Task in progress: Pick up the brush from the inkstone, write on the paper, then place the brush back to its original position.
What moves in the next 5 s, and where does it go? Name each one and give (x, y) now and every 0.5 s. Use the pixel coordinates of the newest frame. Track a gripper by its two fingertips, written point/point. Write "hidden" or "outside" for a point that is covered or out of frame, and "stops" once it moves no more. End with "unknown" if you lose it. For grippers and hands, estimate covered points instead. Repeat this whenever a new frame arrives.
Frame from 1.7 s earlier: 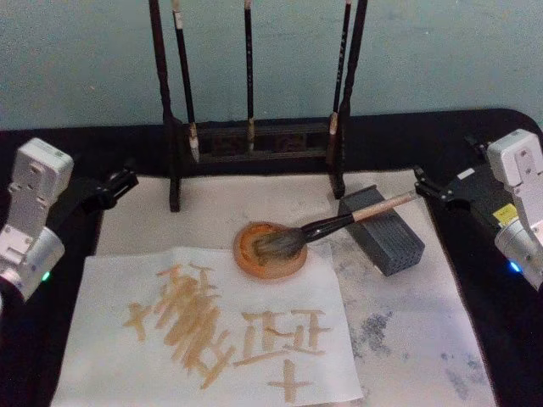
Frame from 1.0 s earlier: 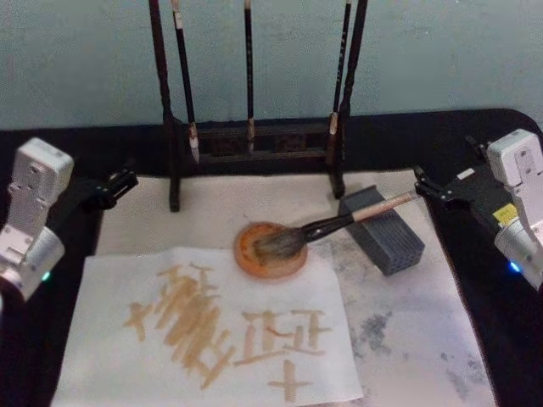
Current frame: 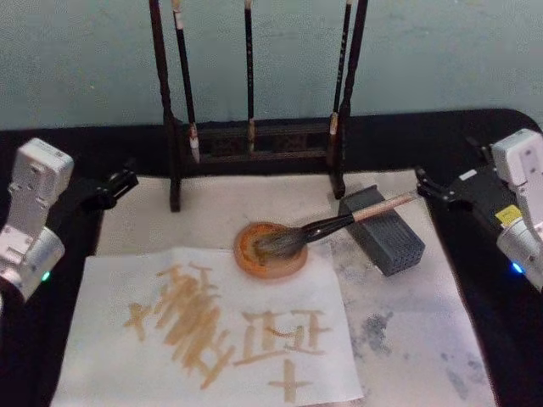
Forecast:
robot's right gripper: (420, 173)/(469, 147) (425, 183)/(475, 159) (414, 207)/(459, 194) (412, 222)/(447, 224) (414, 200)/(436, 216) (403, 191)/(421, 210) (406, 192)/(423, 213) (404, 186)/(419, 209) (399, 185)/(414, 208) (397, 183)/(411, 206) (396, 182)/(410, 204)

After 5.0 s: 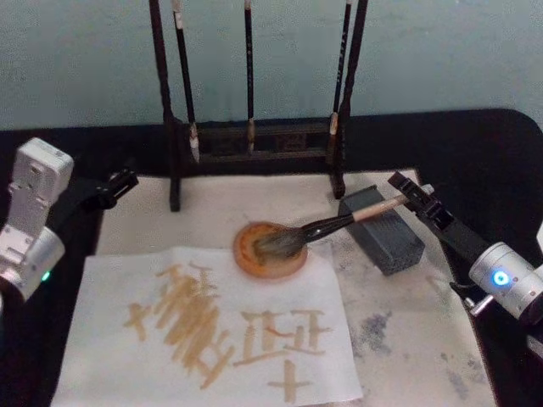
large calligraphy brush: (338, 222) (338, 222) (338, 222) (338, 221) (339, 220) (339, 217) (331, 215) (320, 214) (322, 221) (321, 232) (291, 250)
robot's right gripper: (396, 182)/(410, 204) (396, 182)/(410, 203) (399, 187)/(406, 199) (402, 192)/(405, 196) (402, 192)/(405, 196) (404, 184)/(407, 188) (387, 175)/(392, 177) (369, 174)/(375, 176) (362, 157)/(368, 158) (346, 151)/(353, 150) (307, 174)/(315, 172)

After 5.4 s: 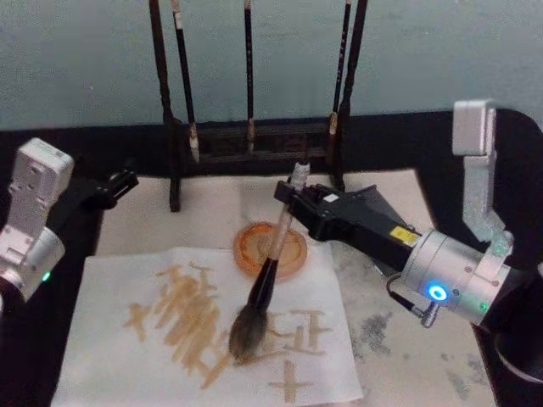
large calligraphy brush: (269, 269) (274, 270) (279, 269) (284, 264) (290, 260) (267, 271) (276, 274) (301, 259) (328, 240) (316, 213) (310, 198)
robot's right gripper: (282, 191)/(290, 188) (280, 200)/(288, 197) (316, 203)/(323, 200) (347, 187)/(355, 184) (317, 177)/(324, 174) (279, 194)/(286, 191) (291, 203)/(299, 200) (343, 199)/(351, 196) (357, 163)/(364, 162) (338, 130)/(345, 130) (337, 111)/(344, 112)

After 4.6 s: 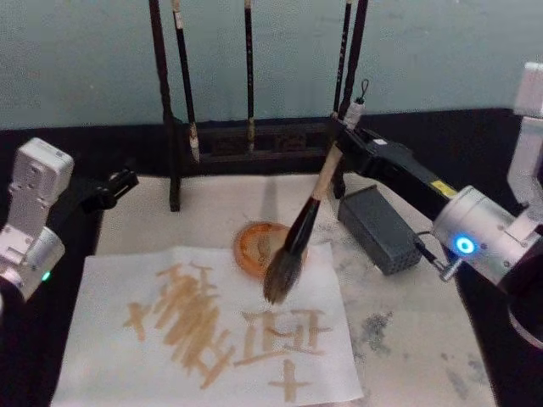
large calligraphy brush: (312, 207) (310, 196) (307, 185) (306, 178) (314, 187) (325, 195) (331, 204) (332, 214) (332, 215) (331, 216) (322, 225)
round orange inkstone: (271, 250) (271, 250) (271, 250) (271, 250) (271, 250) (271, 250) (269, 250) (267, 251) (267, 252) (264, 253) (256, 258)
white paper with brush strokes: (209, 331) (209, 331) (209, 331) (209, 331) (209, 331) (209, 331) (207, 331) (205, 332) (205, 332) (200, 333) (193, 335)
robot's right gripper: (335, 127)/(343, 127) (337, 109)/(344, 110) (334, 103)/(342, 105) (335, 114)/(343, 116) (349, 131)/(356, 133) (371, 143)/(378, 145) (382, 163)/(390, 165) (384, 184)/(392, 186) (384, 188)/(392, 190) (382, 192)/(393, 194) (375, 195)/(404, 198)

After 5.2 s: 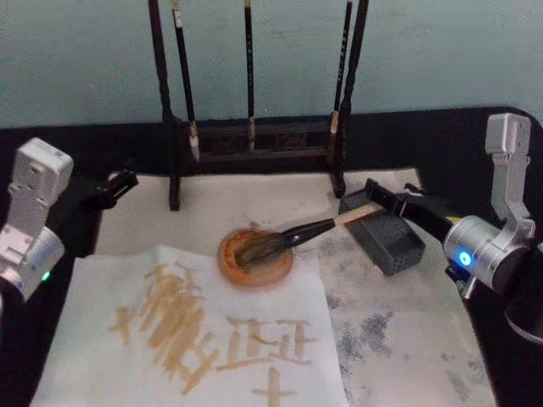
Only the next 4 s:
robot's right gripper: (371, 188)/(408, 192) (370, 173)/(412, 175) (376, 176)/(422, 173) (384, 176)/(434, 164) (375, 188)/(429, 162) (357, 211)/(410, 176) stops

